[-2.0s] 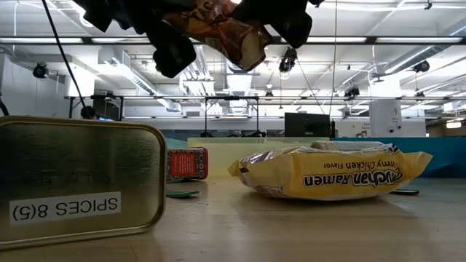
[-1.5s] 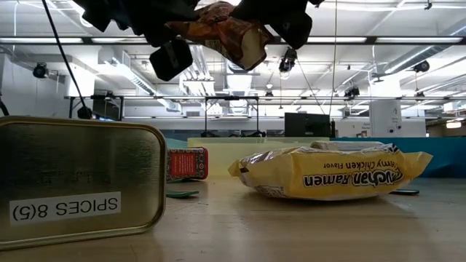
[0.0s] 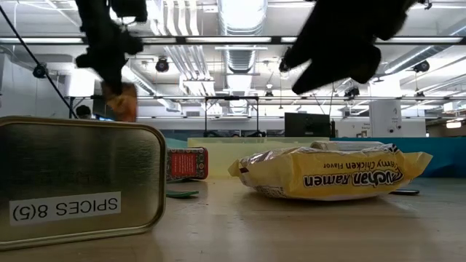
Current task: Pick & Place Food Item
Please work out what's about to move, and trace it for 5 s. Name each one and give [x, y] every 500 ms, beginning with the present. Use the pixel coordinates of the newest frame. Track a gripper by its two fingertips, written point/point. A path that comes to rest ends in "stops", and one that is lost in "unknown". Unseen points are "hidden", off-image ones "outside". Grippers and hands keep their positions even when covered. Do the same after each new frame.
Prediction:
robot's left gripper: [118, 96]/[118, 96] [87, 128]/[87, 128] [84, 130]/[84, 130] [80, 129]/[85, 130] [76, 128]/[86, 131] [87, 113]/[94, 114] [100, 100]/[104, 97] [137, 63]/[129, 44] [122, 62]/[103, 41] [132, 69]/[121, 46] [120, 121]/[102, 109]
robot's right gripper: [290, 67]/[296, 91] [291, 74]/[298, 98] [292, 76]/[299, 99] [293, 78]/[300, 101] [293, 78]/[300, 101] [296, 83]/[302, 104] [288, 83]/[299, 104] [252, 47]/[265, 74] [224, 70]/[239, 90] [198, 81]/[215, 95] [246, 40]/[255, 58]

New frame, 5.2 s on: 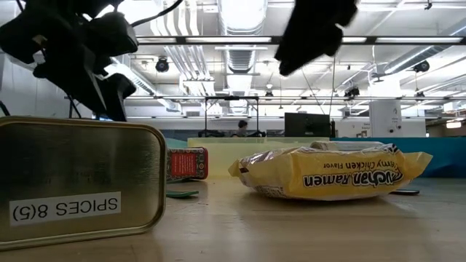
gold spoon with green handle: [116, 194] [116, 194] [116, 194] [114, 194] [119, 181] [137, 149] [155, 117] [173, 97] [175, 84] [176, 77] [177, 71]
robot's left gripper: [124, 123]/[103, 113] [129, 128]/[94, 123] [131, 154]/[88, 158] [133, 184]/[89, 194] [118, 189]/[111, 191] [114, 171]/[114, 171] [149, 122]/[148, 122] [172, 99]/[172, 99] [185, 84]/[185, 83] [185, 72]/[185, 71] [184, 68]/[183, 68]
robot's right gripper: [280, 58]/[284, 73] [305, 46]/[304, 68] [317, 66]/[314, 83] [317, 66]/[314, 83] [317, 66]/[313, 83] [317, 66]/[313, 82] [312, 64]/[295, 61] [269, 85]/[255, 64] [248, 75]/[238, 52] [249, 80]/[244, 70] [247, 74]/[247, 74]

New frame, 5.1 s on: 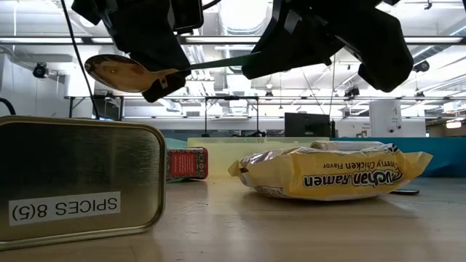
gold spoon with green handle: [177, 70] [207, 61] [252, 67] [319, 95] [363, 121] [354, 136] [357, 141] hidden hidden hidden hidden
robot's left gripper: [184, 69]/[183, 66] [185, 60]/[177, 30] [188, 19]/outside [194, 26]/[192, 10] [194, 47]/[193, 34] stops
robot's right gripper: [247, 74]/[247, 73] [260, 83]/[260, 83] [311, 52]/[311, 52] [374, 88]/[374, 88] [395, 109]/[395, 109] [387, 126]/[387, 126] [394, 140]/[394, 140] [412, 157]/[412, 157] [408, 163]/[408, 163] [390, 168]/[391, 168] [392, 176]/[392, 176]

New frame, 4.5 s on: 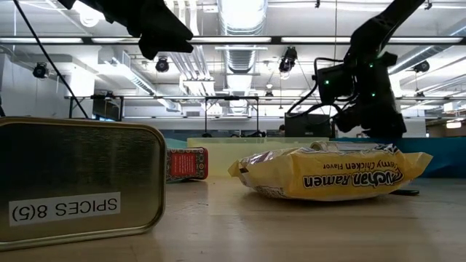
robot's right gripper: [390, 168]/[391, 168] [392, 176]/[392, 176] [390, 176]/[390, 176] [382, 172]/[386, 172] [375, 142]/[377, 144] [379, 119]/[374, 124] [353, 103]/[344, 109] [356, 141]/[344, 142] [347, 148]/[335, 148] [344, 140]/[334, 143] [324, 115]/[318, 121]

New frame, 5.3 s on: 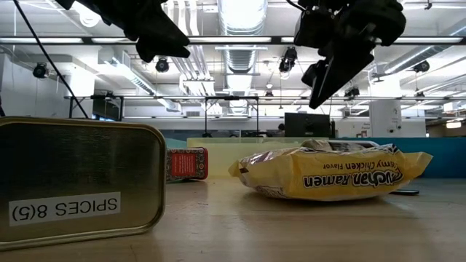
spice jar with white cap: [340, 160] [340, 160] [340, 160] [340, 160] [340, 160] [340, 160] [340, 160] [341, 160] [342, 160] [336, 151] [325, 132]
robot's left gripper: [189, 55]/[188, 43] [189, 55]/[188, 43] [189, 55]/[188, 43] [189, 55]/[188, 43] [189, 55]/[188, 43] [189, 55]/[188, 43] [188, 56]/[187, 44] [188, 56]/[187, 44] [188, 56]/[187, 44] [188, 56]/[187, 44] [197, 47]/[196, 37]
robot's right gripper: [322, 98]/[313, 106] [321, 102]/[313, 110] [324, 100]/[311, 112] [325, 96]/[313, 116] [350, 111]/[326, 118] [361, 121]/[333, 123] [370, 150]/[337, 142] [367, 164]/[333, 153] [365, 169]/[337, 157] [360, 176]/[340, 166] [340, 142]/[328, 144]

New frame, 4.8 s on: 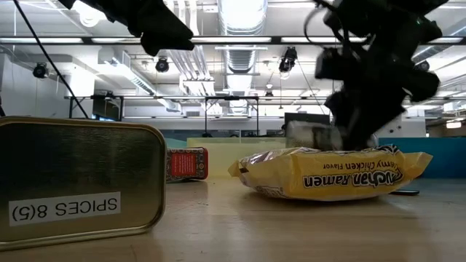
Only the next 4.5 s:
spice jar with white cap: [331, 143] [315, 116] [297, 71] [274, 35] [269, 25] [269, 23] [267, 23] [263, 24] [255, 9] [245, 14]
robot's left gripper: [194, 47]/[192, 36] [204, 53]/[203, 45] [206, 43]/[193, 39] [225, 32]/[209, 36] [236, 12]/[219, 13] outside outside [236, 1]/outside outside outside
robot's right gripper: [344, 150]/[331, 150] [324, 115]/[318, 123] [304, 63]/[298, 85] [283, 22]/[277, 55] [279, 9]/[273, 45] [280, 7]/[273, 44] [279, 2]/[271, 40] [273, 8]/[266, 47] outside/[256, 28] outside/[250, 36]

